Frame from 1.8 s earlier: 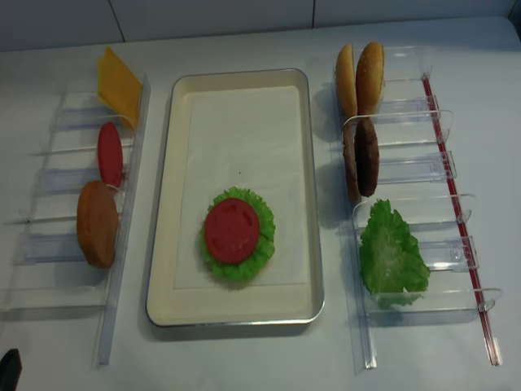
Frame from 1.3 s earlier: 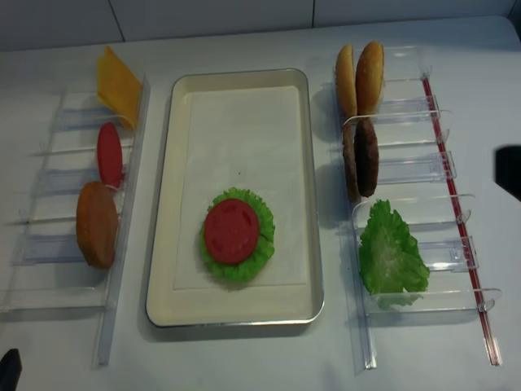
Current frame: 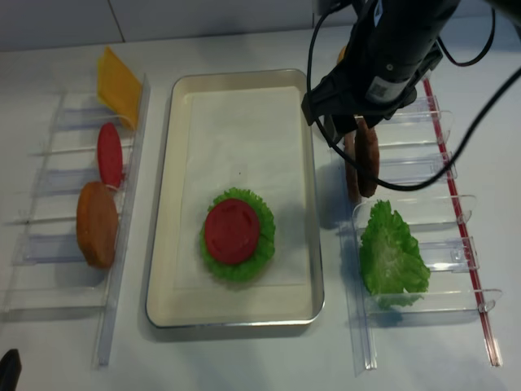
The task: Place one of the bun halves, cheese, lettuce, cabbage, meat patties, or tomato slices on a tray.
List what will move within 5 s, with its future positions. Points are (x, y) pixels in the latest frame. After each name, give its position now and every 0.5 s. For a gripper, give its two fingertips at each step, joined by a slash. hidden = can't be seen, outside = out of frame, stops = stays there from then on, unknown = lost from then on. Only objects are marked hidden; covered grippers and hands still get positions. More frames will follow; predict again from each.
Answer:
brown meat patty: (351, 163) (351, 163) (351, 163) (351, 163) (354, 163) (353, 147) (343, 121) (323, 172) (306, 213) (285, 188) (238, 198)
right gripper: (337, 134)/(368, 126) (336, 140)/(366, 133) (336, 146)/(364, 140) (337, 155)/(362, 149) (343, 159)/(361, 155) (345, 137)/(356, 137) (337, 101)/(344, 107) (318, 147)/(326, 155) (297, 185)/(304, 195) (285, 158)/(292, 170) (249, 170)/(255, 181)

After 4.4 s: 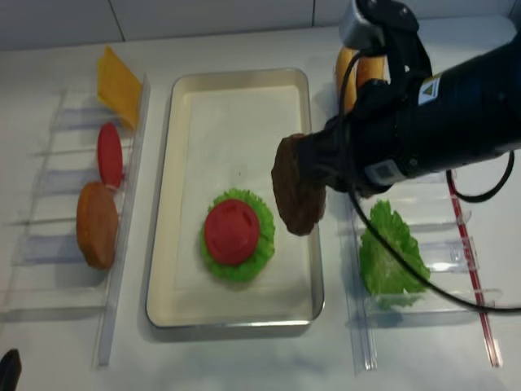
brown meat patty: (299, 185) (249, 195) (229, 202) (230, 215) (231, 220) (229, 223) stops
right gripper: (296, 155)/(303, 166) (258, 167)/(264, 178) (239, 176)/(246, 186) (239, 190)/(245, 200) (240, 196)/(247, 206) (237, 197)/(245, 208) (241, 178)/(256, 202) (255, 159)/(279, 175) (301, 95)/(334, 95) (376, 40)/(412, 33) (412, 49)/(446, 49)

